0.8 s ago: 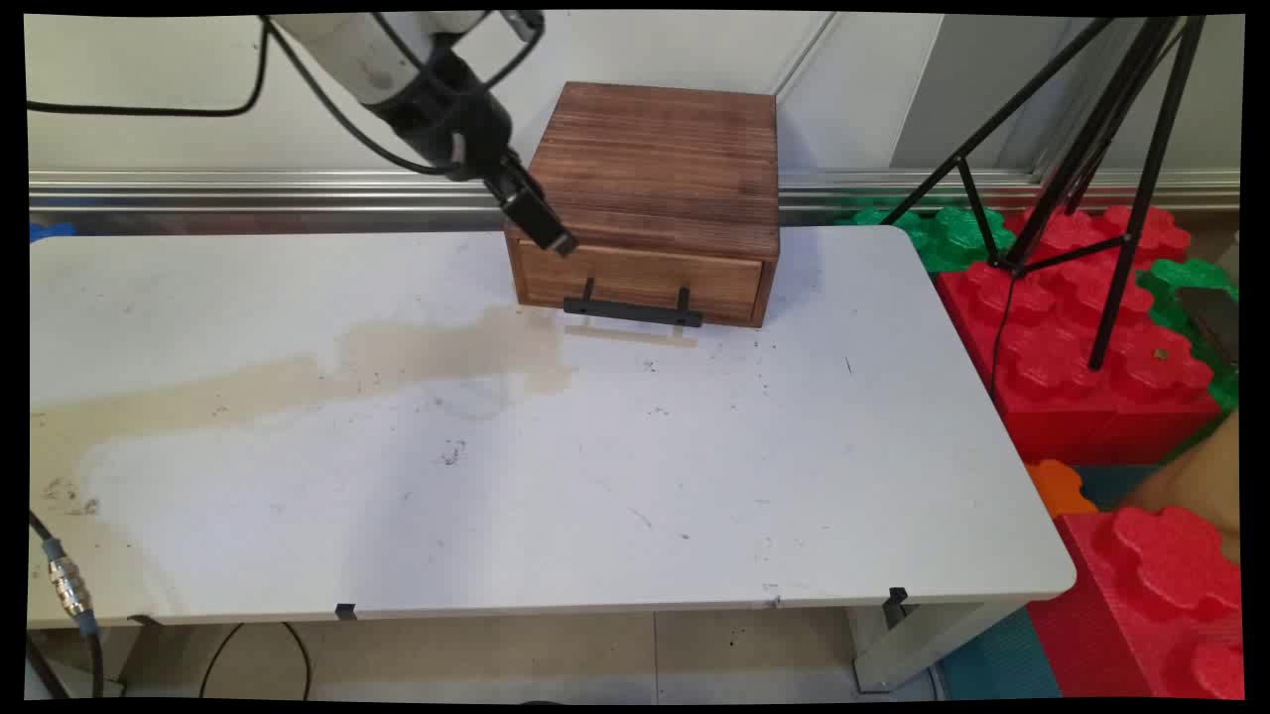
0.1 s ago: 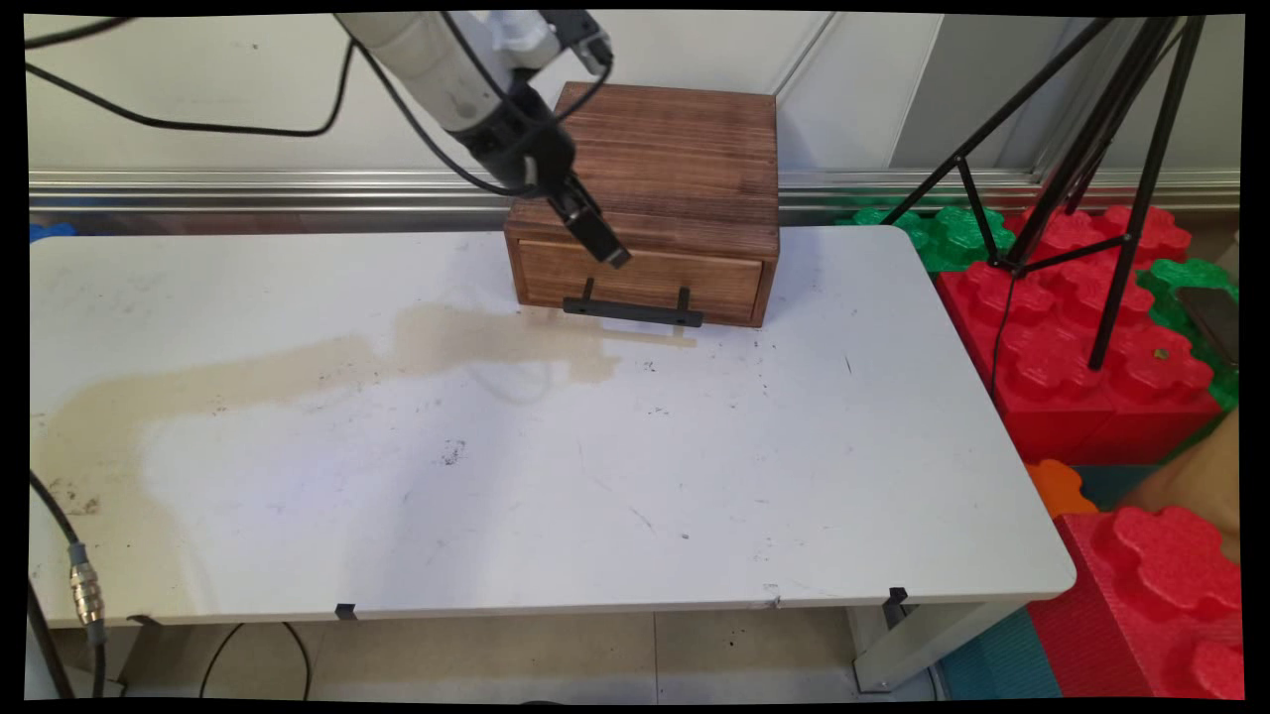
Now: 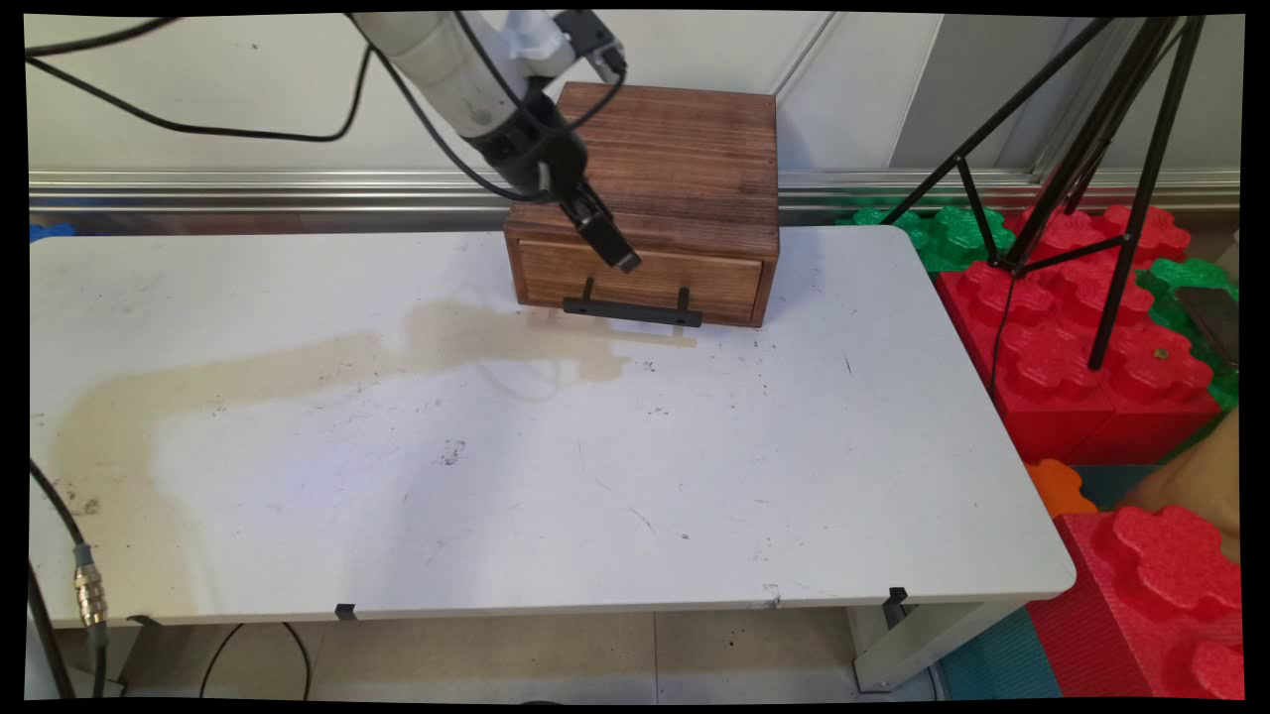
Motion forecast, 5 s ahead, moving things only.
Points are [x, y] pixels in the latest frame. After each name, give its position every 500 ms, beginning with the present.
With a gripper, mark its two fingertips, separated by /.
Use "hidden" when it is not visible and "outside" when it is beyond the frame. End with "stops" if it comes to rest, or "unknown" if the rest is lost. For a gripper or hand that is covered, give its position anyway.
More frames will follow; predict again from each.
robot gripper: [631, 268]/[619, 258] [655, 292]/[643, 278] [663, 314]/[651, 295] [665, 329]/[653, 306] [656, 341]/[646, 309] [645, 353]/[639, 311] [633, 361]/[629, 313] [623, 368]/[623, 316] [615, 377]/[618, 322] [610, 384]/[614, 329] [608, 396]/[612, 339]

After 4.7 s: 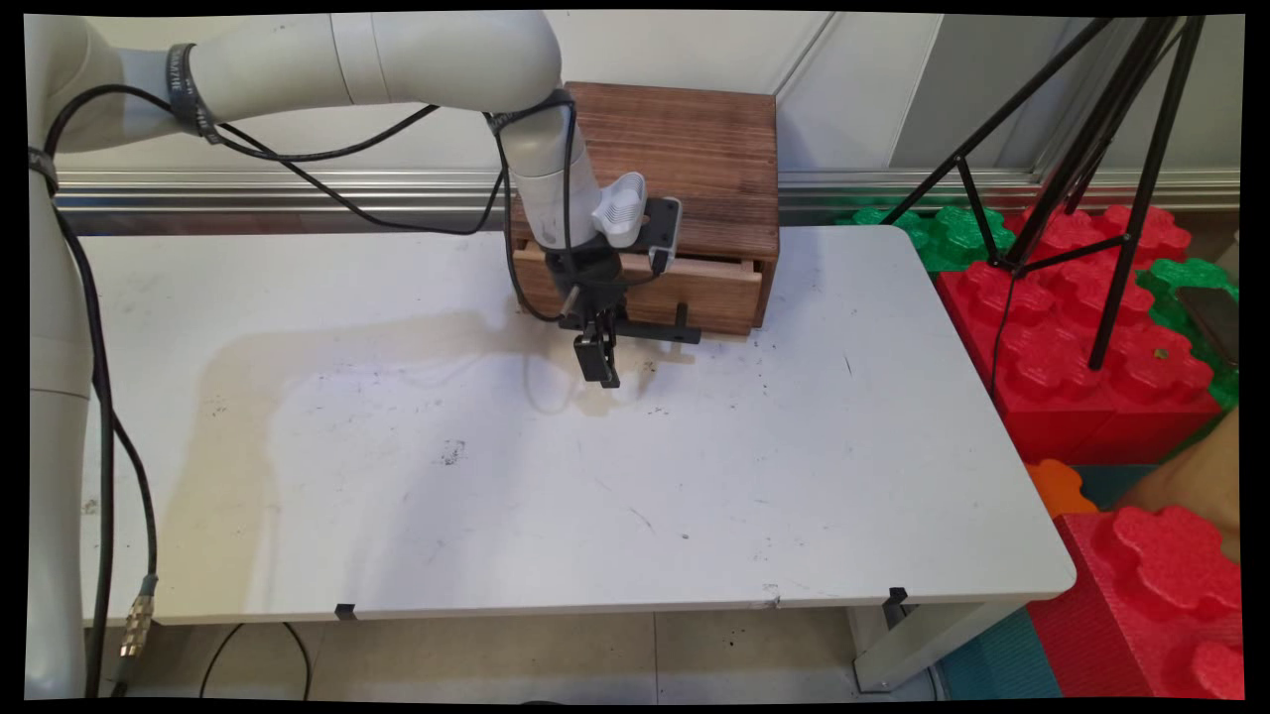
wooden drawer with black handle: [647, 236] [645, 246] [644, 256] [641, 265] [639, 274] [637, 285] [636, 297] [634, 307] [632, 317] [629, 327] [627, 338]
robot gripper: [609, 387]/[613, 331] [608, 401]/[612, 344] [606, 415]/[610, 356] [607, 431]/[611, 370] [609, 446]/[611, 383] [608, 463]/[610, 398] [609, 479]/[609, 411] [609, 495]/[609, 425] [609, 510]/[608, 440] [608, 525]/[606, 455] [605, 541]/[604, 469]

